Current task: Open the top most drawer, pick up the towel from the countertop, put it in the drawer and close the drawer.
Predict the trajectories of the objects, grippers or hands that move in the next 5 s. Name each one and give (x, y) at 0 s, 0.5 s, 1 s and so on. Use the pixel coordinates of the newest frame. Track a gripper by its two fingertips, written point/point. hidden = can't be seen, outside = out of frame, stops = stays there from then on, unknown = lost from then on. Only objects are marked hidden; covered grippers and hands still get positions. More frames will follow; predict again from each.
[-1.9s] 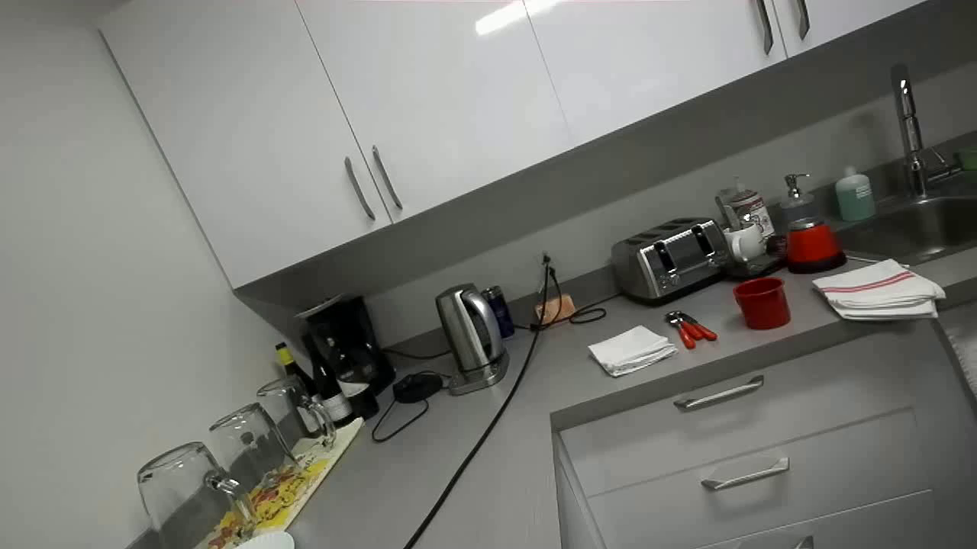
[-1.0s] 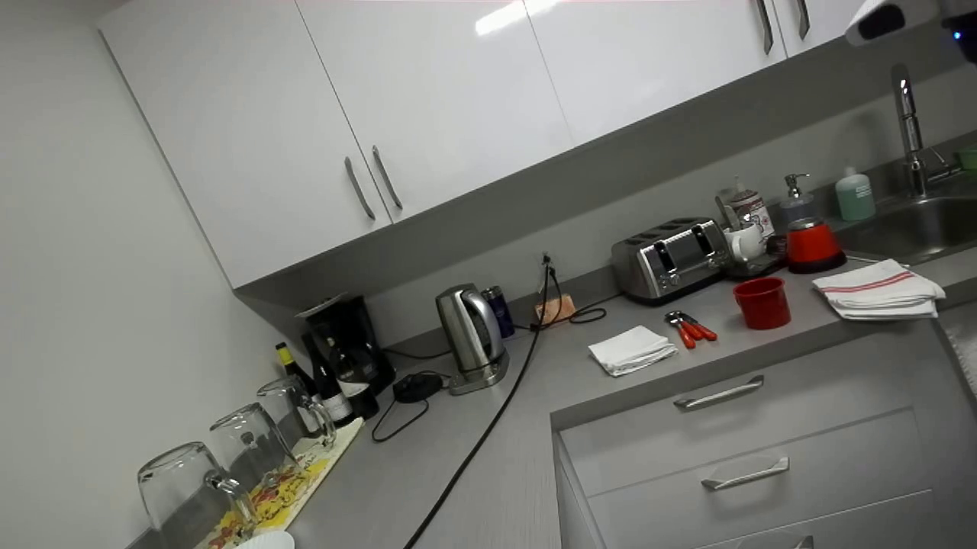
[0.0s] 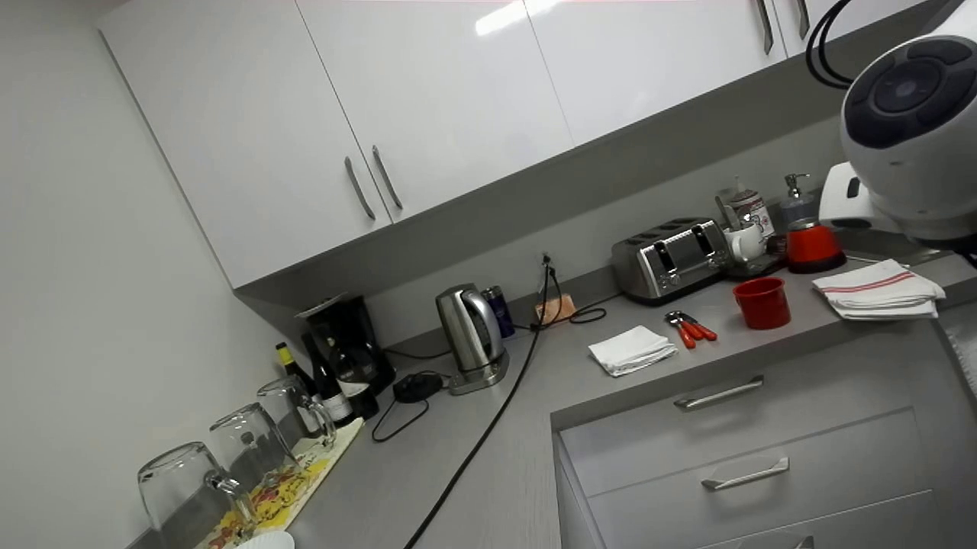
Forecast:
gripper: (928, 227)/outside (926, 233)/outside (855, 273)/(921, 315) (800, 326)/(860, 361) (770, 359)/(827, 395) (770, 357)/(827, 394) (787, 367)/(828, 415) (790, 362)/(820, 408) (786, 359)/(813, 404) (783, 359)/(806, 403) (768, 372)/(786, 414)

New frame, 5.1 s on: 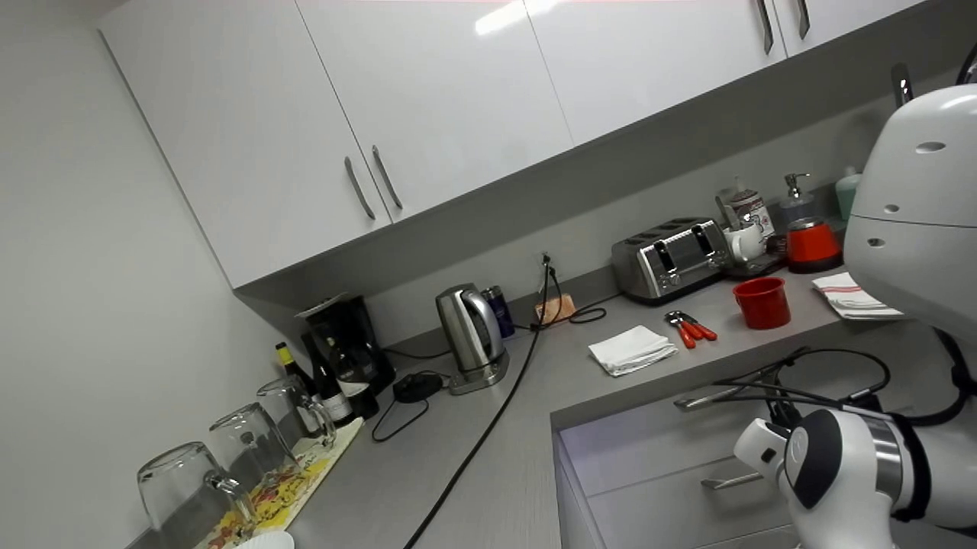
grey top drawer with metal handle: (737, 413) (737, 413) (737, 413) (737, 413) (737, 413) (737, 413) (738, 414) (742, 417) (754, 429) (765, 440) (773, 449)
gripper: (764, 374)/(780, 415) (749, 375)/(760, 414) (739, 374)/(748, 411) (736, 374)/(744, 408) (737, 376)/(741, 390) (738, 378)/(739, 381) (738, 378)/(738, 382) (742, 385)/(743, 388) (751, 396)/(752, 399) (789, 446)/(790, 450) (794, 454)/(795, 459)

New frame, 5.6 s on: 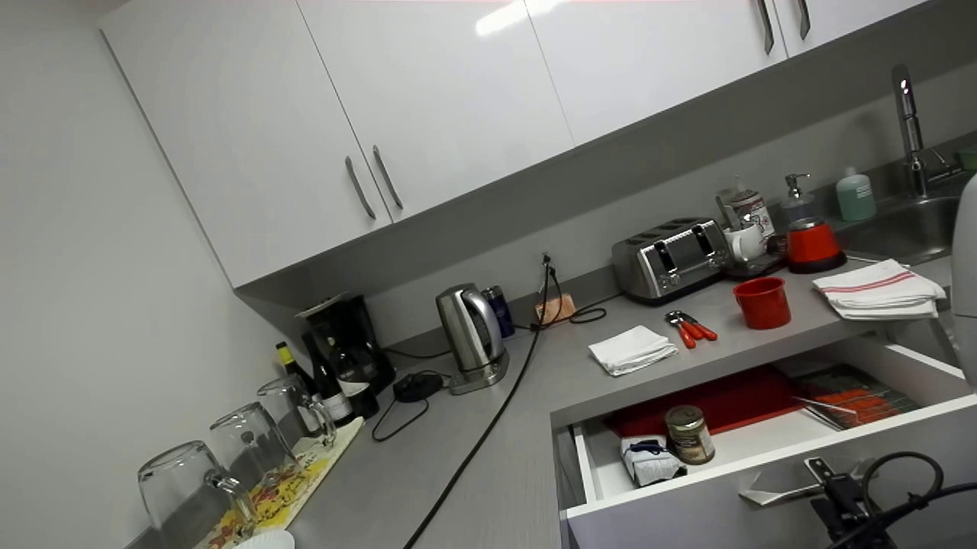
gripper: (809, 461)/(813, 498) (805, 454)/(806, 505) (779, 397)/(770, 454) (784, 348)/(769, 408) (826, 300)/(802, 352) (846, 281)/(820, 331) (846, 286)/(812, 331) (876, 269)/(832, 301) (912, 280)/(859, 303) (900, 264)/(845, 284) (891, 272)/(839, 295)

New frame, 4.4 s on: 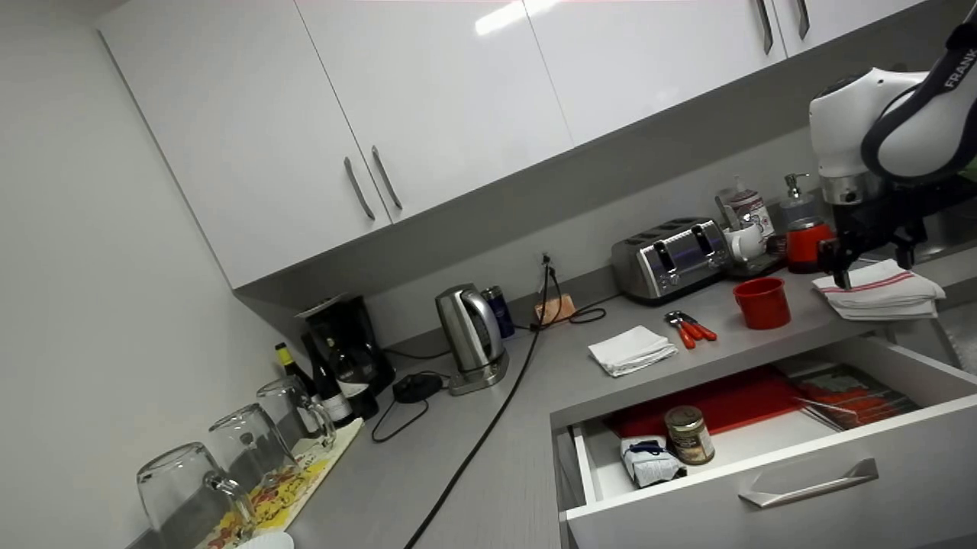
white towel with red stripes: (879, 290) (879, 290) (879, 290) (879, 290) (878, 293) (879, 294) (874, 296) (859, 304) (846, 315) (844, 324) (843, 340)
gripper: (903, 267)/(848, 287) (892, 270)/(840, 292) (889, 270)/(838, 291) (889, 283)/(840, 306) (882, 287)/(833, 310) (886, 299)/(851, 314) (875, 310)/(869, 313) (856, 319)/(856, 319) (846, 328)/(846, 328) (843, 330)/(843, 330) (844, 350)/(844, 350)

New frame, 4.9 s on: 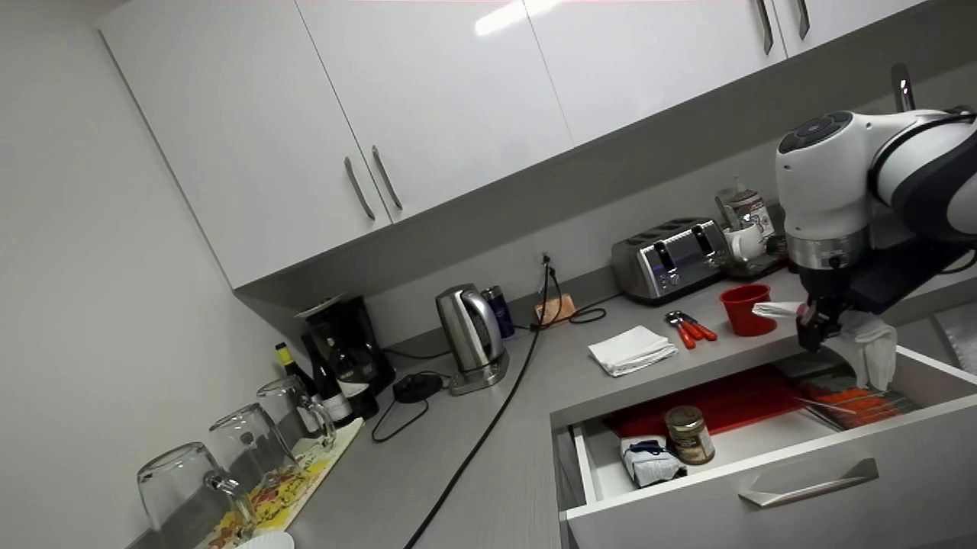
white towel with red stripes: (843, 334) (845, 358) (830, 375) (829, 390) (839, 417) stops
gripper: (841, 343)/(841, 343) (849, 369)/(849, 369) (833, 377)/(833, 377) (824, 379)/(817, 385) (829, 368)/(799, 394) (829, 356)/(788, 390) (847, 344)/(804, 379) (926, 385)/(889, 431) outside/(950, 476) outside/(965, 506) (957, 448)/(926, 499)

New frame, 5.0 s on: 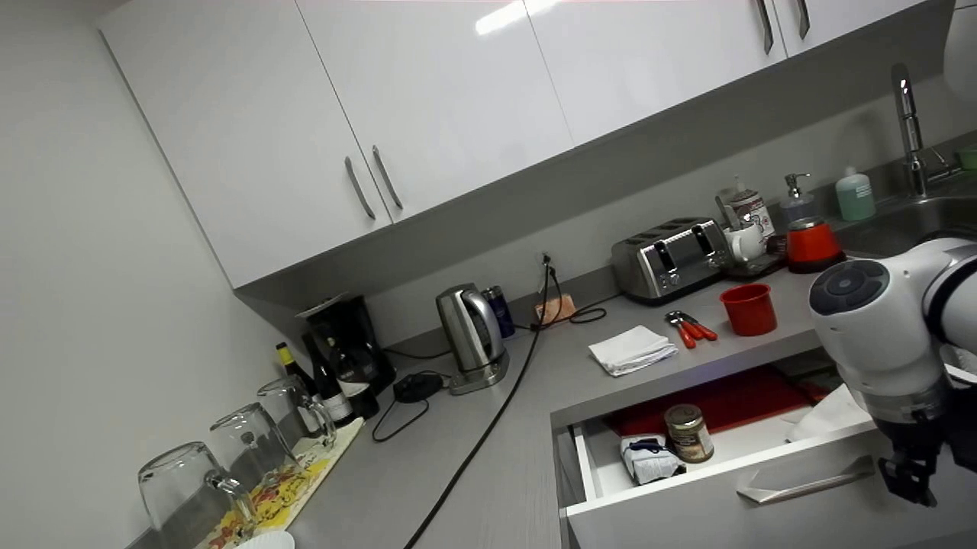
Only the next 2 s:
grey top drawer with metal handle: (782, 459) (769, 445) (747, 422) (739, 416) (737, 413)
white towel with red stripes: (840, 419) (815, 395) hidden hidden hidden
gripper: (957, 448)/(926, 499) (915, 414)/(872, 452) (852, 357)/(805, 382) (845, 372)/(799, 399) (867, 388)/(824, 423)

